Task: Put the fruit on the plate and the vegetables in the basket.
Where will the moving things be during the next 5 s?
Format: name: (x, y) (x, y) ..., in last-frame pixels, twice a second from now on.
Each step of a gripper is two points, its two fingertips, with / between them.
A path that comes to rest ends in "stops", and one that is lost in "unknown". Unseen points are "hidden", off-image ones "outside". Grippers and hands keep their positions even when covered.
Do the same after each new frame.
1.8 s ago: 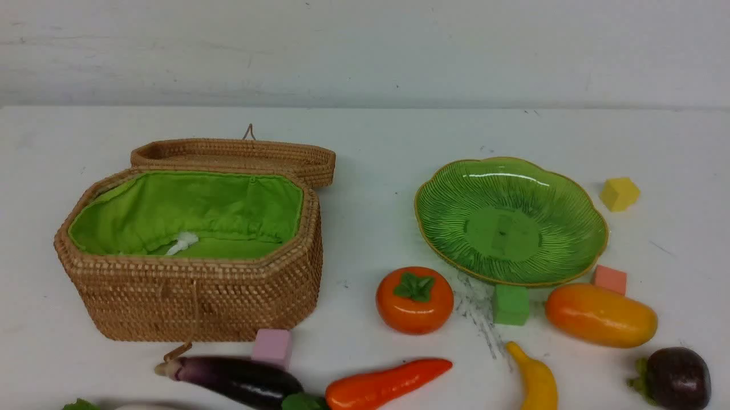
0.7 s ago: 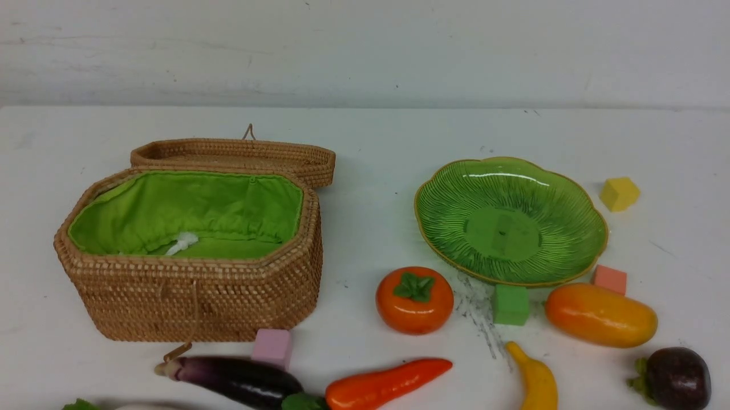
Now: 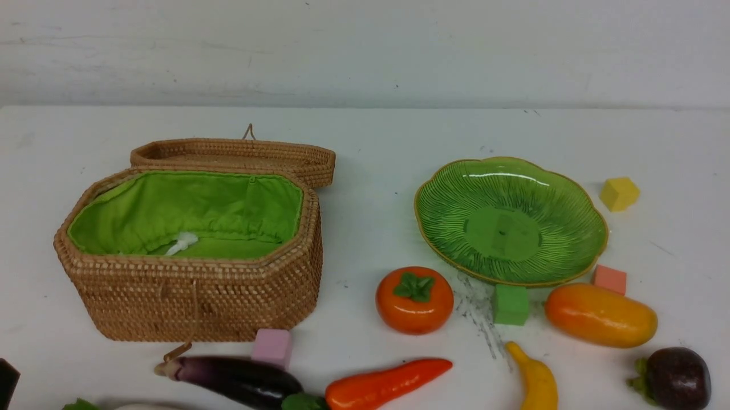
white radish: (137, 409) (137, 409) (137, 409) (137, 409) (137, 409) (137, 409) (137, 409) hidden hidden (157, 173) (181, 199)
robot's left gripper: outside/(13, 377) outside outside outside/(18, 300) (125, 382)/(150, 387) outside/(143, 399) outside/(166, 405) outside outside (135, 249)/(175, 198) (209, 228)/(236, 185)

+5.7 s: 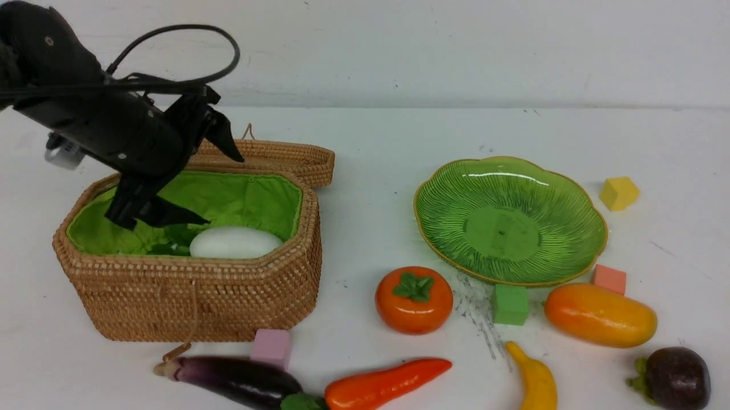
purple eggplant: (236, 380) (236, 380) (236, 380) (230, 393) (205, 409) (222, 376) (169, 167) (189, 228) hidden hidden hidden
orange carrot: (367, 388) (367, 388) (367, 388) (372, 392) (386, 401) stops
robot's left gripper: (203, 221)/(240, 166) (134, 298)/(189, 264) (194, 378)/(228, 332) outside/(242, 377) outside/(237, 404) (193, 395)/(223, 359) (144, 182)/(164, 147) (163, 213)/(195, 169) (139, 158)/(178, 135) (213, 302)/(222, 304) (228, 379)/(238, 383)
robot's right gripper: outside outside outside outside outside outside outside outside outside (702, 272)/(728, 269) (706, 377)/outside

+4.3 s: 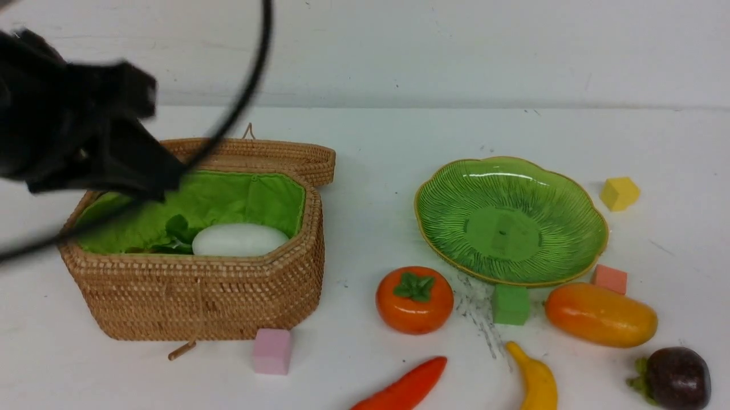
dark purple mangosteen: (673, 378) (673, 378) (676, 382) (652, 332) (593, 235) (555, 213) (545, 218) stops
robot's left gripper: (158, 183)/(172, 180) (234, 368)/(242, 371) (224, 384)/(234, 389) (215, 395)/(227, 401) (235, 357)/(248, 362) (230, 363)/(245, 369) (229, 363)/(244, 370) (222, 373)/(239, 380) (209, 395)/(228, 404) stops
robot's right gripper: outside (706, 355)/outside (652, 360)/(719, 377) (670, 367)/outside (598, 157)/(599, 158) (553, 157)/(569, 160) (605, 238)/(666, 261) (589, 285)/(636, 331) (623, 265)/(645, 225) (604, 340)/(601, 292) (596, 349)/(592, 304)

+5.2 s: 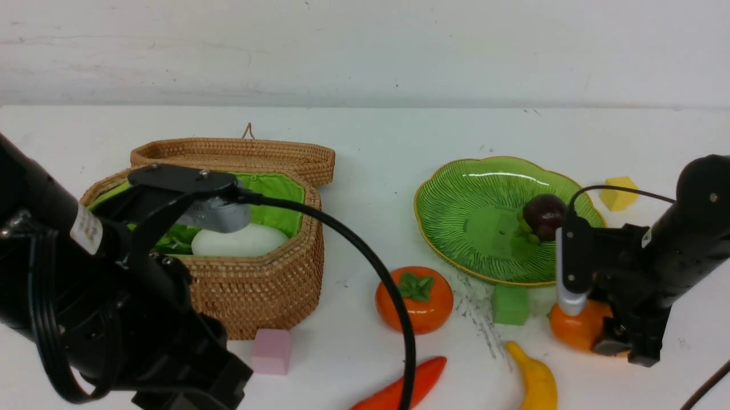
yellow-orange mango: (601, 327) (597, 337) (577, 358) (602, 364) (609, 281) (578, 223) (531, 220) (484, 217) (481, 219) (488, 222) (489, 223)
yellow banana: (536, 392) (536, 392) (532, 391) (532, 391) (532, 391) (532, 391) (532, 391) (532, 391) (547, 333) (567, 262) (586, 191)
robot's left gripper: (208, 394)/(230, 405) (207, 393)/(231, 406) (208, 394)/(232, 407) (208, 393)/(233, 407) (212, 396)/(238, 409) (215, 398)/outside stops
robot's right gripper: (598, 352)/(593, 307) (592, 318)/(592, 308) (574, 254)/(578, 247) (580, 344)/(651, 358) (569, 358)/(623, 374) (500, 133)/(542, 132) (471, 182)/(515, 181) (505, 180)/(554, 185) (501, 388)/(557, 403) outside (601, 161)/(625, 179)

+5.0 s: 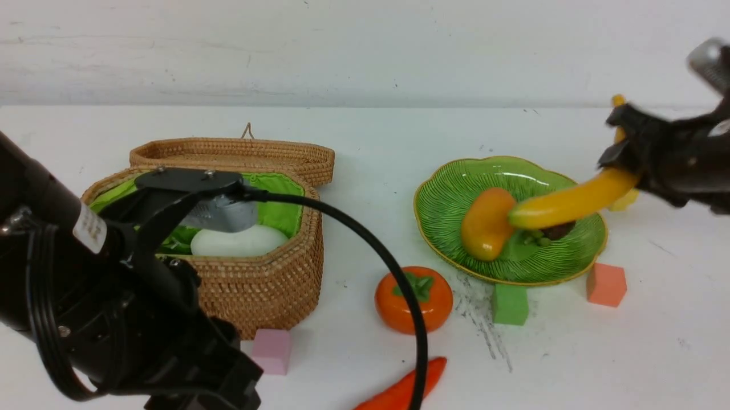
orange carrot: (386, 401) (386, 401) (386, 401) (386, 401) (386, 401) (386, 401) (386, 401) (386, 401) (386, 401) (372, 403) (340, 370)
dark purple mangosteen: (550, 218) (547, 216) (526, 207) (529, 208) (529, 208) (529, 208) (529, 209) (532, 213) (532, 215) (532, 215) hidden
yellow-orange mango: (489, 223) (489, 223) (455, 197) (465, 212) stops
yellow banana: (586, 191) (555, 248) (522, 244) (522, 244) (522, 244) (522, 244) (523, 246) (525, 249) stops
orange persimmon: (414, 300) (414, 300) (414, 300) (414, 300) (399, 295) (420, 240) (476, 165) (504, 175) (519, 180) stops
robot's left gripper: (219, 401)/outside (220, 401)/outside (229, 406)/outside (197, 389)/(224, 402) (21, 327)/(57, 335) (19, 326)/(55, 335) (28, 312)/(64, 320) (78, 309)/(112, 316) (91, 317)/(124, 325) (83, 328)/(116, 336) (81, 330)/(115, 338)
robot's right gripper: (601, 161)/(625, 179) (569, 206)/(600, 223) (540, 156)/(592, 161) (403, 258)/(454, 255) (395, 289)/(442, 301) (389, 283)/(430, 291) (508, 121)/(544, 138) (504, 158)/(542, 176) (515, 125)/(560, 125) (429, 342)/(416, 290) outside/(377, 409)

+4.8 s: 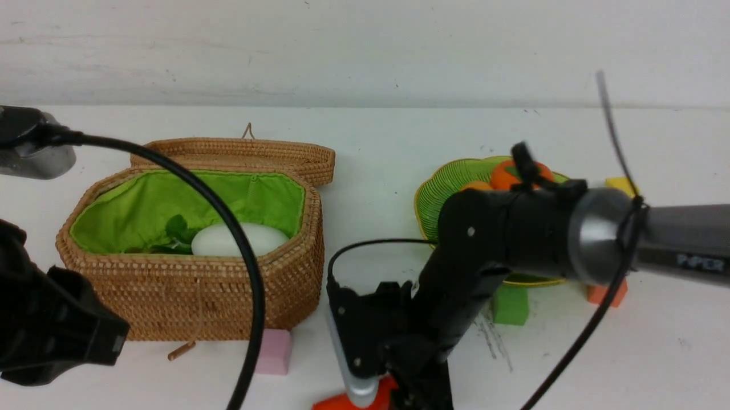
orange carrot: (351, 405) (322, 316) (258, 226) (200, 200) (192, 243) stops
robot's left gripper: (82, 328)/(116, 336) (61, 331)/(95, 340) outside outside outside outside outside outside outside outside outside
robot's right gripper: outside/(371, 374) outside/(385, 399) (223, 174)/(234, 150) (221, 214)/(244, 187) (302, 134)/(324, 112) outside outside outside stops

